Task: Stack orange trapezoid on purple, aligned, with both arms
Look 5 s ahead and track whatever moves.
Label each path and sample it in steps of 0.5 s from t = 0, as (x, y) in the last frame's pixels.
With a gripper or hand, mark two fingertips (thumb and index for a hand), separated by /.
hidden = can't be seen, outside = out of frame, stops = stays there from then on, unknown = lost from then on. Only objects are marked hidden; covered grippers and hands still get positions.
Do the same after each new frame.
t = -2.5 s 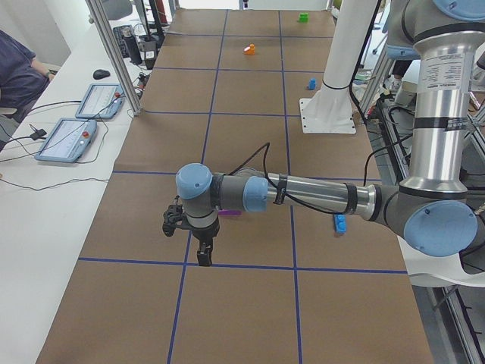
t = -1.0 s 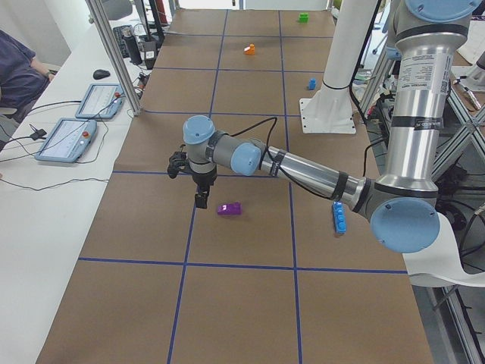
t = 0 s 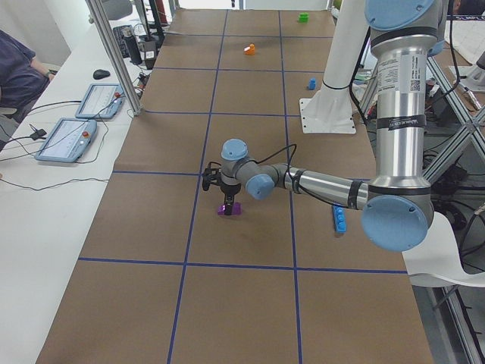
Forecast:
purple trapezoid block: (229, 209) (230, 206) (231, 204) (230, 191) (224, 148) (222, 125) (221, 113) stops
robot's left gripper: (227, 213)/(229, 195) (230, 217)/(233, 200) (232, 215)/(233, 207) (234, 199)/(235, 192) (226, 152)/(228, 147) (222, 119)/(225, 115) (220, 108)/(222, 105) (223, 111)/(226, 107) (224, 112)/(227, 109) (220, 110)/(225, 103) (208, 103)/(215, 92)
robot's right gripper: (234, 9)/(234, 4) (235, 9)/(235, 4) (235, 9)/(235, 4) (235, 9)/(235, 4) (235, 9)/(235, 5) (235, 11)/(235, 6) (235, 11)/(235, 6) (235, 11)/(235, 6) (235, 11)/(235, 6) (235, 11)/(235, 6) (233, 20)/(234, 15)

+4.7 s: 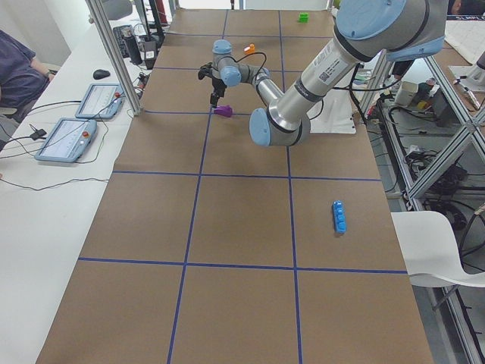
orange trapezoid block: (249, 50) (249, 50) (249, 50) (249, 50) (249, 50) (246, 50) (243, 51) (234, 60) (228, 71) (226, 83) (224, 94)
robot's left gripper: (215, 108)/(222, 98) (207, 100)/(214, 89) (205, 104)/(213, 92) (205, 110)/(213, 98) (205, 111)/(213, 99) (205, 112)/(213, 101) (204, 122)/(212, 110) (193, 139)/(203, 126) (186, 160)/(198, 146) (185, 175)/(198, 160) (186, 178)/(198, 163)
robot's right gripper: (234, 11)/(234, 6) (234, 27)/(236, 22) (244, 39)/(246, 34) (250, 48)/(251, 42) (252, 53)/(253, 46) (252, 53)/(253, 50) (247, 55)/(248, 52) (233, 58)/(234, 56) (232, 73)/(233, 70) (230, 92)/(232, 88) (226, 100)/(230, 97)

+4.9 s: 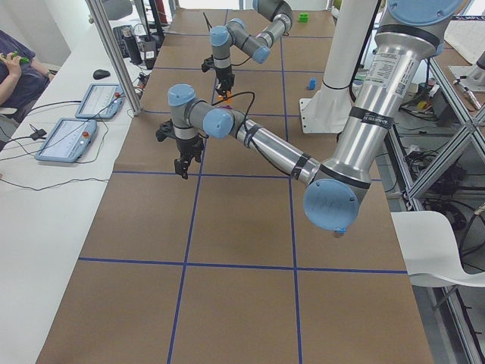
orange trapezoid block: (224, 94) (224, 97) (224, 100) (224, 102) stops
hand on the right: outside outside (27, 61)/(27, 66) (24, 64)/(24, 68) (18, 68)/(18, 73) (13, 72)/(13, 77) (10, 75)/(9, 80) stops
robot's left gripper: (186, 178)/(198, 163) (186, 178)/(198, 163) (186, 179)/(198, 164) (186, 179)/(198, 164) (186, 179)/(198, 164) (186, 179)/(198, 164) (186, 179)/(198, 164) (184, 180)/(197, 165) (176, 186)/(190, 170) (171, 208)/(186, 190) (194, 245)/(205, 220)
robot's right gripper: (226, 100)/(230, 96) (227, 102)/(230, 99) (226, 104)/(230, 101) (227, 105)/(230, 102) (227, 108)/(230, 104) (226, 109)/(229, 106) (225, 110)/(230, 104) (217, 91)/(225, 83) (217, 61)/(223, 53) (224, 35)/(226, 28) (232, 21)/(232, 15)

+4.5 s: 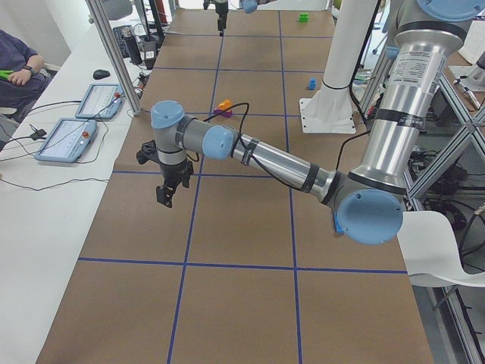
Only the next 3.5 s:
robot's left gripper: (171, 210)/(186, 191) (195, 246)/(206, 222) (202, 256)/(211, 231) (202, 257)/(211, 232) stops
robot's right gripper: (224, 34)/(226, 28) (233, 20)/(233, 15) (237, 12)/(238, 6) (240, 8)/(241, 3) (243, 10)/(245, 4) (245, 7)/(245, 1) stops

